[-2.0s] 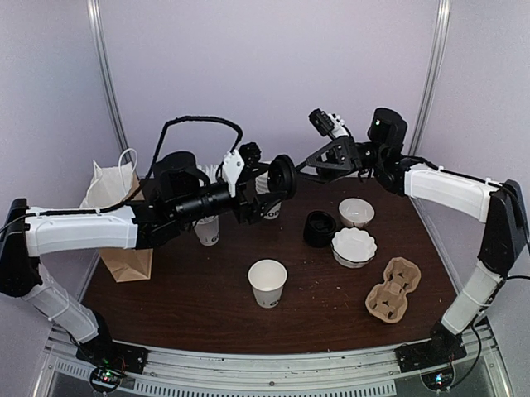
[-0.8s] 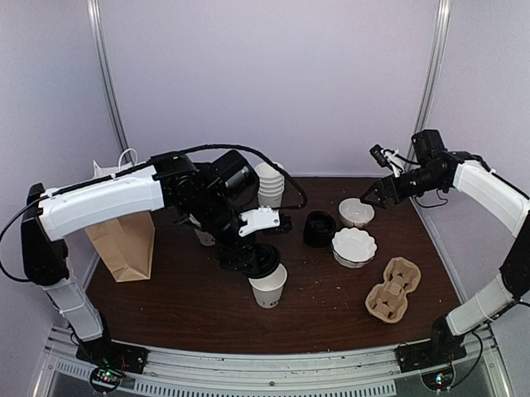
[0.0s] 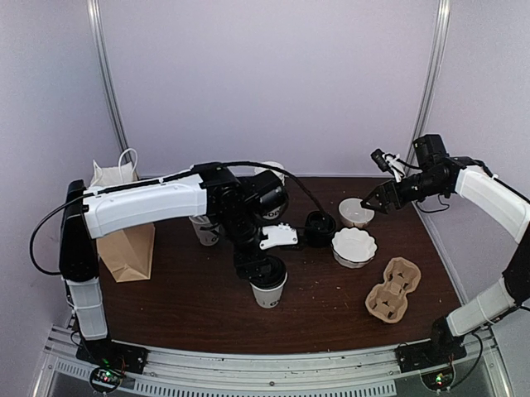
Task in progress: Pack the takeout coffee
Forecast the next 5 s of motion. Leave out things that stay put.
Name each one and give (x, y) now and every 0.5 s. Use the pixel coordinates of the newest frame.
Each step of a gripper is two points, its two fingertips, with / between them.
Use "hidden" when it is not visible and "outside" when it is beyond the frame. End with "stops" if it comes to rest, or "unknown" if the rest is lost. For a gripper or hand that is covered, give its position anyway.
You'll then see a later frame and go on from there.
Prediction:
robot's left gripper: (262, 256)/(264, 282) (261, 258)/(263, 284) (265, 258)/(267, 289) (265, 251)/(267, 286) (242, 202)/(259, 228) (252, 240)/(268, 251) (250, 251)/(266, 261) (247, 258)/(262, 267) stops
robot's right gripper: (362, 205)/(375, 197) (362, 204)/(375, 197) (363, 204)/(376, 196) (363, 204)/(376, 196) (342, 223)/(348, 210) (302, 291)/(296, 276) (283, 292)/(278, 280) (276, 297)/(271, 285) (275, 295)/(271, 285) (270, 289)/(270, 289) (270, 292)/(270, 292)

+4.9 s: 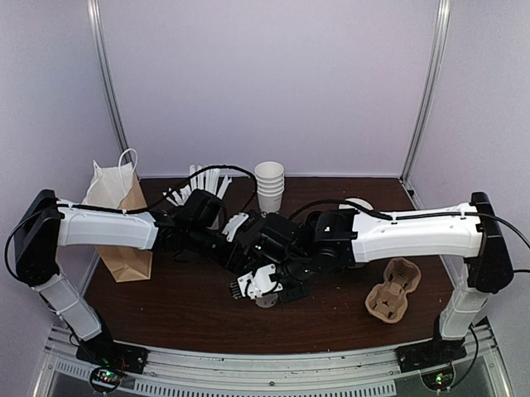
black coffee lid: (267, 275) (267, 276) (267, 277) (267, 277) (267, 277) (267, 277) (269, 276) (270, 276) (267, 281) (253, 301) (259, 296)
white paper coffee cup: (267, 285) (267, 286) (267, 287) (267, 287) (267, 287) (267, 287) (269, 287) (270, 287) (267, 291) (255, 307) (259, 304)
robot's left gripper: (250, 260)/(263, 268) (250, 262)/(263, 269) (247, 247)/(263, 258) (231, 249)/(247, 257) (225, 271)/(242, 275) (233, 275)/(250, 278) (236, 277)/(252, 280) (237, 278)/(252, 280) (235, 272)/(251, 278) (238, 235)/(256, 245) (221, 233)/(243, 251)
robot's right gripper: (270, 291)/(270, 291) (277, 290)/(274, 284) (280, 254)/(278, 243) (303, 241)/(306, 230) (284, 266)/(288, 263) (283, 266)/(286, 263) (285, 268)/(288, 266) (286, 271)/(289, 269) (286, 270)/(288, 266) (286, 251)/(288, 246) (302, 249)/(301, 232)

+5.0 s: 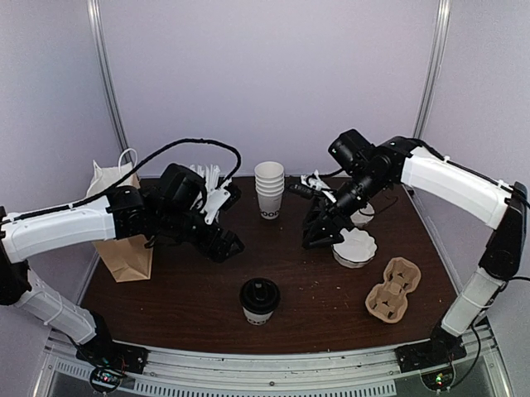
black coffee lid: (260, 295) (256, 294) (254, 294) (254, 294) (254, 294) (255, 290) (283, 256) (358, 200) (410, 204) (411, 216) (411, 217)
white paper coffee cup: (259, 304) (256, 303) (255, 303) (255, 303) (255, 303) (256, 299) (282, 266) (354, 213) (407, 216) (409, 228) (408, 229)
robot's left gripper: (220, 230)/(242, 248) (194, 186)/(221, 206) (168, 177)/(197, 190) (170, 178)/(199, 192) (171, 179)/(200, 192) (172, 180)/(200, 193) (171, 180)/(199, 192) (177, 184)/(203, 197) (188, 182)/(211, 195) (195, 186)/(215, 200) (196, 185)/(216, 199)
robot's right gripper: (304, 248)/(302, 229) (285, 287)/(274, 254) (263, 303)/(251, 271) (262, 306)/(251, 275) (260, 307)/(250, 276) (260, 303)/(252, 280) (280, 259)/(276, 233) (370, 196)/(380, 180) (411, 207)/(425, 197) (406, 217)/(419, 209) (400, 217)/(419, 207)

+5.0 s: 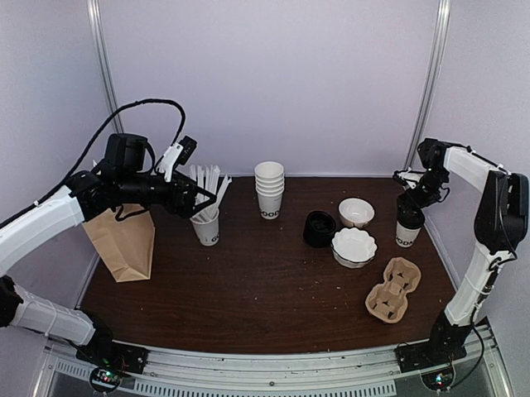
brown paper bag: (119, 222) (119, 222) (119, 222) (119, 222) (119, 222) (120, 221) (120, 221) (117, 217) (132, 169) (170, 143) (226, 192)
robot's left gripper: (196, 185)/(215, 199) (181, 152)/(202, 164) (106, 133)/(139, 142) (71, 169)/(105, 169) (80, 189)/(111, 190) (89, 195)/(103, 193) (95, 191)/(100, 190) (96, 187)/(97, 187) (91, 126)/(91, 126) (116, 94)/(116, 94) (196, 146)/(196, 146)
robot's right gripper: (400, 218)/(419, 207) (405, 206)/(426, 195) (403, 208)/(423, 197) (400, 208)/(419, 197) (396, 218)/(414, 208) (393, 223)/(410, 214) (392, 229)/(409, 219) (391, 228)/(407, 219) (397, 204)/(414, 194) (399, 202)/(415, 193) (410, 246)/(417, 230)

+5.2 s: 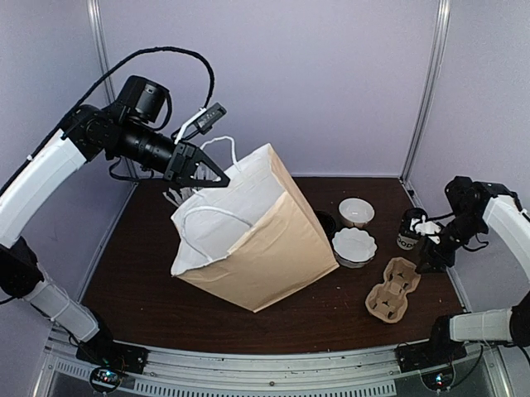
brown paper bag: (254, 234) (252, 243) (257, 247) (259, 249) (262, 249) (266, 249) stops
cardboard cup carrier: (393, 290) (393, 290) (393, 287) (393, 288) (393, 288) (393, 288) (393, 288) (393, 288) (394, 286) (391, 264) (378, 204)
robot's left gripper: (227, 182)/(227, 182) (237, 202)/(237, 202) (247, 209)/(247, 209) (245, 210)/(245, 210) (252, 208)/(253, 208) stops
robot's right gripper: (417, 271)/(420, 256) (418, 312)/(415, 305) (391, 315)/(386, 309) (378, 307)/(373, 299) (397, 288)/(395, 275) (397, 291)/(392, 274) (396, 288)/(391, 277) (397, 291)/(393, 280) (396, 291)/(392, 280) (399, 284)/(396, 275) (382, 213)/(382, 202)

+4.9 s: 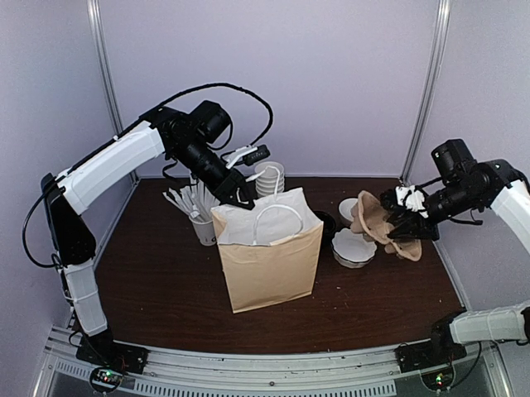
brown paper bag: (267, 249) (279, 245) (291, 245) (293, 259) (290, 268) (290, 272) (291, 274) (296, 275) (302, 275) (306, 276) (309, 276)
cardboard cup carrier: (385, 227) (349, 165) (312, 136) (287, 179) (292, 214) (299, 233) (300, 238) (302, 248) (306, 258) (310, 266) (313, 275)
robot's left gripper: (251, 207)/(253, 208) (256, 206)/(257, 206) (271, 202)/(271, 202) (271, 210)/(272, 210) (270, 218)/(270, 218) (267, 222)/(270, 223) (245, 228)/(251, 231) (233, 230)/(239, 234) (232, 230)/(238, 235) (224, 225)/(230, 230) (224, 223)/(230, 228)
robot's right gripper: (390, 235)/(388, 224) (361, 142)/(360, 134) (314, 143)/(309, 136) (295, 188)/(290, 180) (296, 223)/(292, 213) (306, 245)/(302, 234) (304, 245)/(301, 234) (307, 247)/(304, 236) (312, 263)/(306, 253) (314, 271)/(308, 261) (319, 284)/(313, 274)

